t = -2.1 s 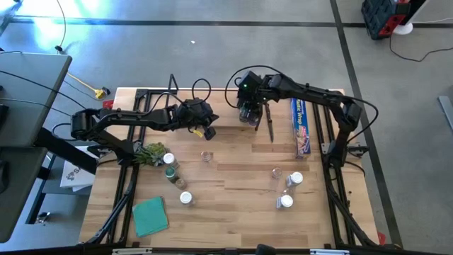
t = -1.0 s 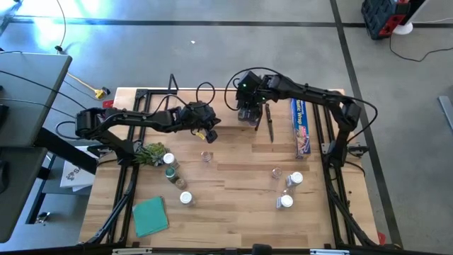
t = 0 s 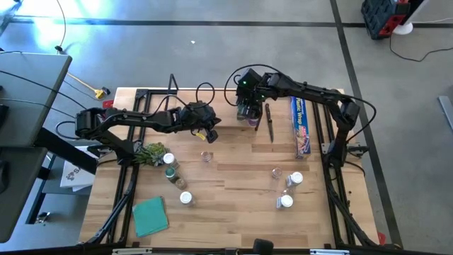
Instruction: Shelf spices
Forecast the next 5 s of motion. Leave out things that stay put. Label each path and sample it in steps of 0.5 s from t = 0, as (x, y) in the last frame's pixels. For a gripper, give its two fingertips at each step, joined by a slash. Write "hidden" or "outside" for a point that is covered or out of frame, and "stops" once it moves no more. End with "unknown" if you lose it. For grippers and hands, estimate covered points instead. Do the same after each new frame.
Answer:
robot's left gripper: (221, 120)/(221, 120) (221, 120)/(221, 120) (221, 119)/(221, 119) (222, 120)/(222, 120) (229, 115)/(229, 115) (235, 114)/(235, 114) (237, 118)/(237, 118) (233, 116)/(233, 116) stops

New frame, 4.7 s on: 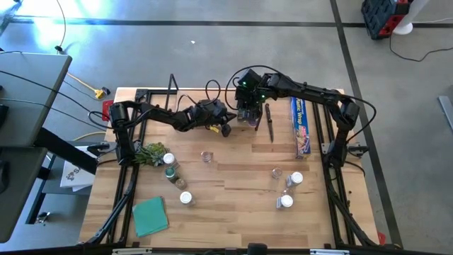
robot's left gripper: (236, 115)/(236, 115) (231, 112)/(231, 112) (209, 123)/(209, 123) (181, 133)/(181, 133) (185, 137)/(185, 137) stops
robot's right gripper: (241, 107)/(242, 105) (242, 106)/(242, 104) (237, 109)/(237, 107) (231, 118)/(231, 117) (240, 104)/(240, 103) (240, 110)/(240, 109) (241, 107)/(241, 106) stops

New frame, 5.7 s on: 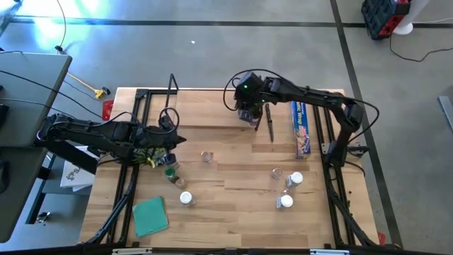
green-lidded spice jar: (172, 175) (172, 175) hidden hidden hidden hidden hidden (234, 114) stops
robot's left gripper: (186, 139)/(186, 139) (167, 170)/(166, 170) (172, 169)/(163, 177) (176, 170)/(166, 178) (175, 172)/(168, 179) (192, 150)/(187, 160) (229, 116)/(225, 125) (232, 110)/(229, 118) (235, 108)/(232, 118) stops
robot's right gripper: (239, 106)/(240, 101) (231, 129)/(231, 123) (235, 145)/(236, 139) (238, 148)/(239, 142) (241, 148)/(243, 143) (258, 147)/(260, 141) (264, 149)/(267, 143) stops

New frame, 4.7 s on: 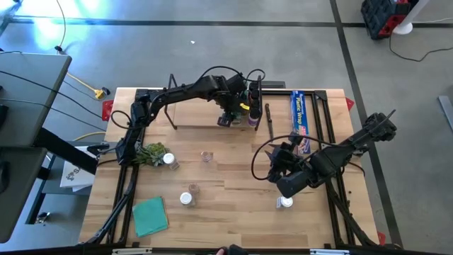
robot's left gripper: (238, 108)/(235, 117) (239, 106)/(235, 117) (242, 100)/(238, 111) (225, 112)/(224, 115) (226, 123)/(226, 123) (235, 122)/(235, 122) (231, 117)/(231, 117) (236, 113)/(236, 113) (230, 113)/(230, 113) (236, 111)/(236, 111) (232, 107)/(232, 108)

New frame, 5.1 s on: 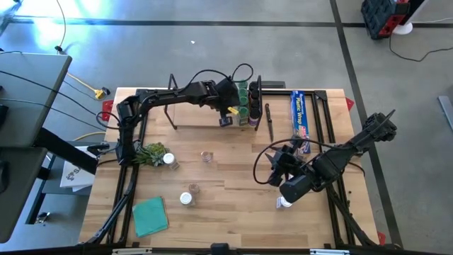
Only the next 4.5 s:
robot's left gripper: (232, 109)/(232, 110) (237, 109)/(237, 110) (233, 112)/(233, 112) (238, 112)/(238, 112) (232, 108)/(232, 108) (215, 109)/(215, 109) (198, 114)/(198, 114) stops
robot's right gripper: (266, 153)/(269, 147) (265, 153)/(269, 147) (265, 153)/(269, 147) (265, 153)/(268, 147) (265, 153)/(268, 147) (245, 129)/(246, 124) (239, 114)/(239, 114) stops

